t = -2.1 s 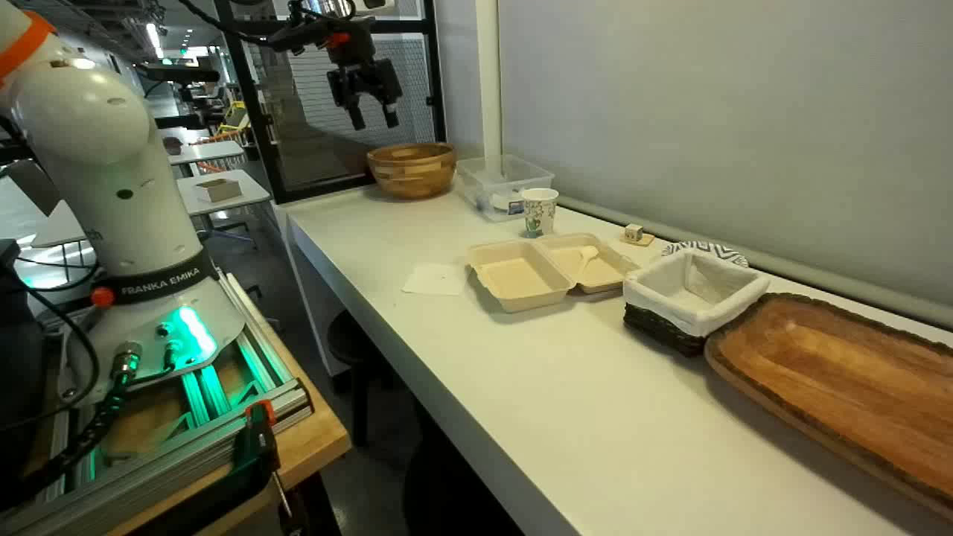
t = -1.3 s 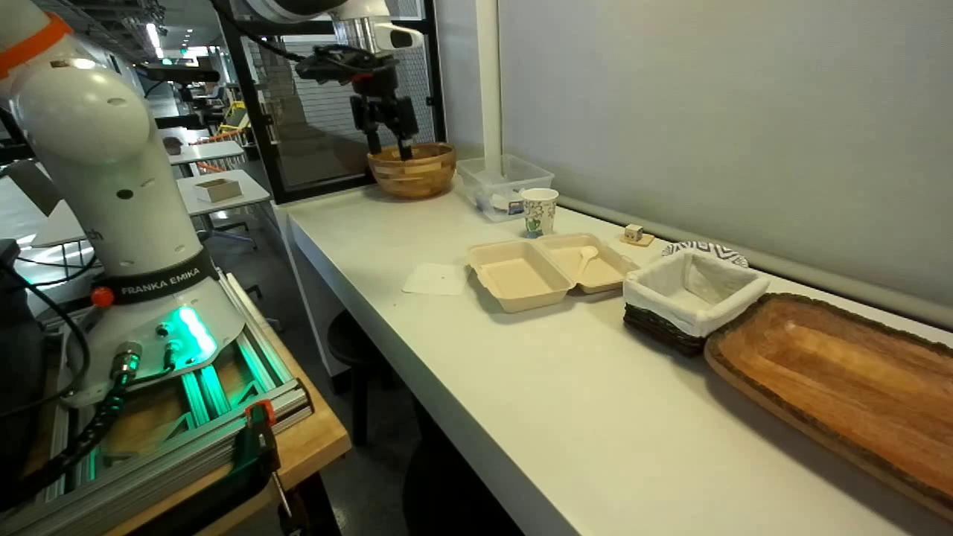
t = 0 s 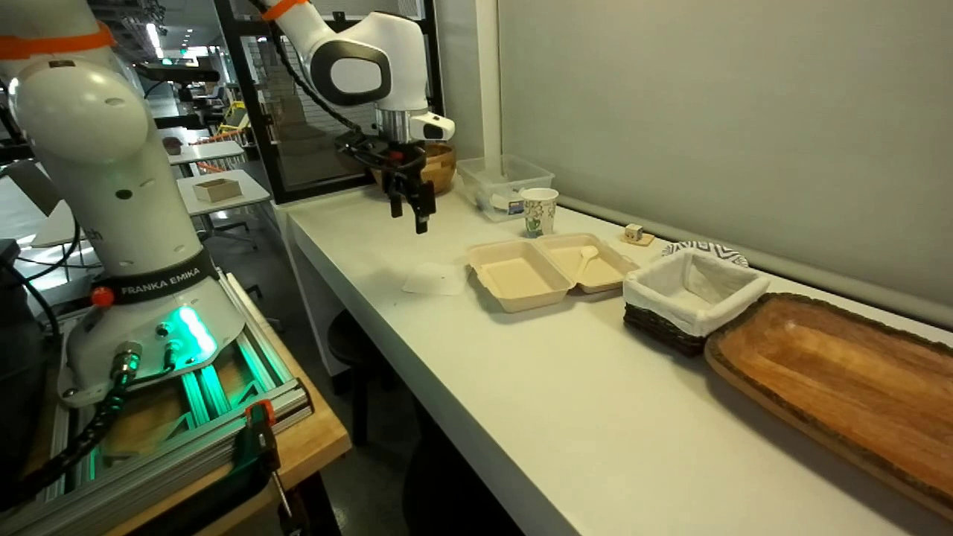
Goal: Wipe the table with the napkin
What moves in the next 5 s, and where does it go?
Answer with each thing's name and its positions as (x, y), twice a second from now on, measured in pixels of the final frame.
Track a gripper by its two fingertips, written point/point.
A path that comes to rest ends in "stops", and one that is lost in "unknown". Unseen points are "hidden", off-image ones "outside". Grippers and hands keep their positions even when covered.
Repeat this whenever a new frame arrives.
white paper napkin: (435, 278) (435, 278) (435, 278) (435, 278) (435, 275) (433, 264) (442, 250) (450, 237) (455, 227) stops
gripper: (422, 232)/(398, 218) (433, 258)/(413, 244) (438, 279)/(419, 265) (441, 289)/(424, 278) (436, 287)/(430, 283) (422, 282)/(422, 282) (453, 261)/(453, 261) (456, 243)/(456, 243) (457, 242)/(457, 242) (460, 235)/(460, 235) (461, 236)/(461, 236)

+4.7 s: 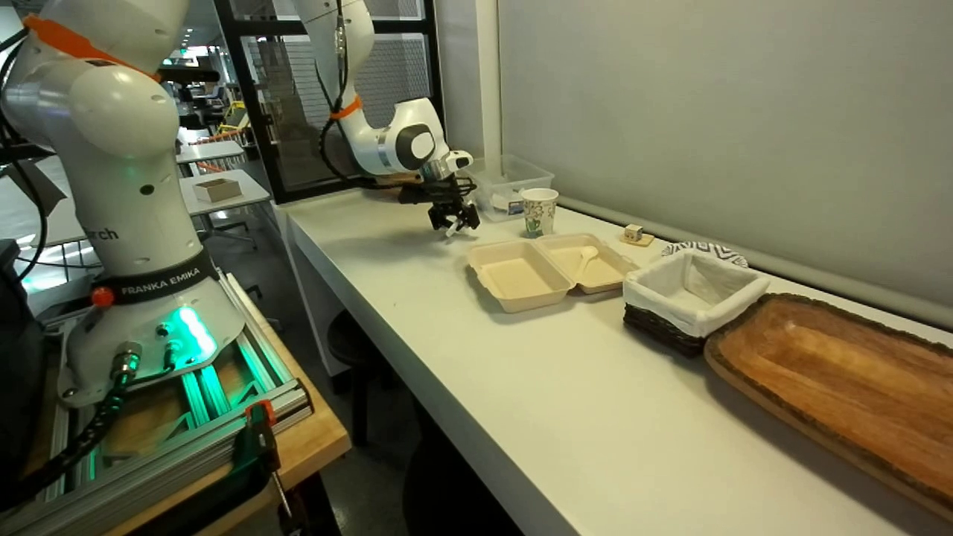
gripper: (460, 237)/(460, 237) (460, 230)/(460, 230) (448, 225)/(448, 225) (446, 239)/(446, 239) (449, 239)/(442, 239) (460, 214)/(437, 215) (457, 216)/(430, 216) (459, 227)/(438, 225) (455, 224)/(446, 224) (449, 223)/(448, 223) (451, 214)/(451, 214)

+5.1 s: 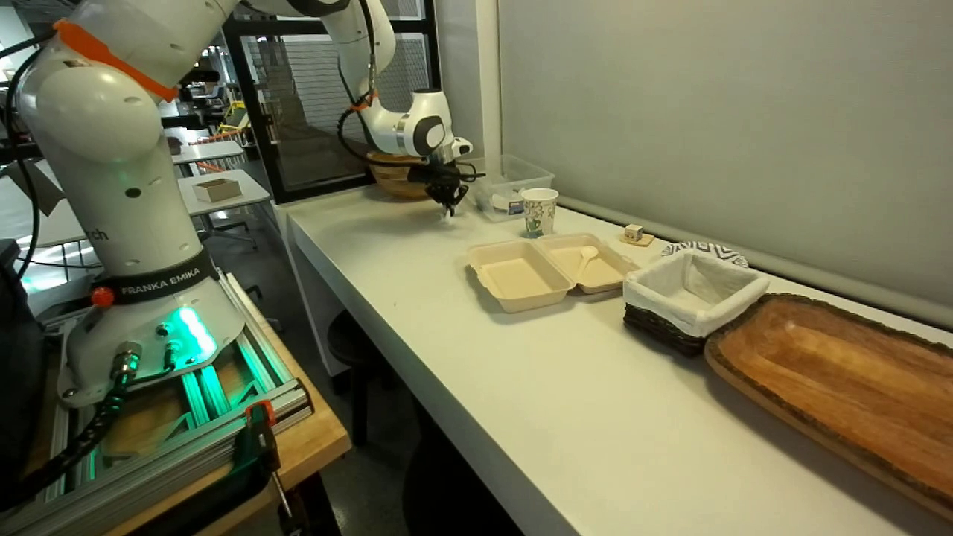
white paper napkin: (450, 213) (448, 210) (425, 209) (441, 213) (437, 212) (426, 209) (434, 212) (444, 214) (438, 209) (431, 210) (442, 220)
gripper: (452, 213)/(451, 213) (452, 211)/(452, 211) (424, 210)/(423, 210) (442, 213)/(442, 213) (446, 213)/(446, 213) (425, 209)/(424, 208) (435, 215)/(435, 215) (447, 215)/(446, 215) (435, 208)/(435, 208) (428, 211)/(428, 211) (442, 221)/(441, 221)

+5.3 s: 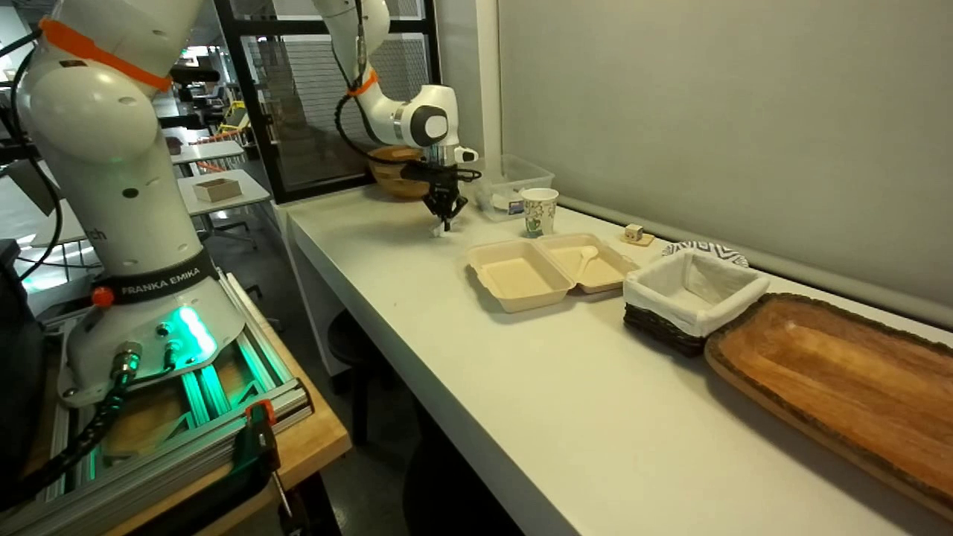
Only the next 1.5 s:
white paper napkin: (445, 228) (482, 226) (486, 237) (485, 238)
gripper: (448, 229)/(447, 229) (484, 225)/(484, 225) (497, 222)/(482, 222) (461, 187)/(437, 182)

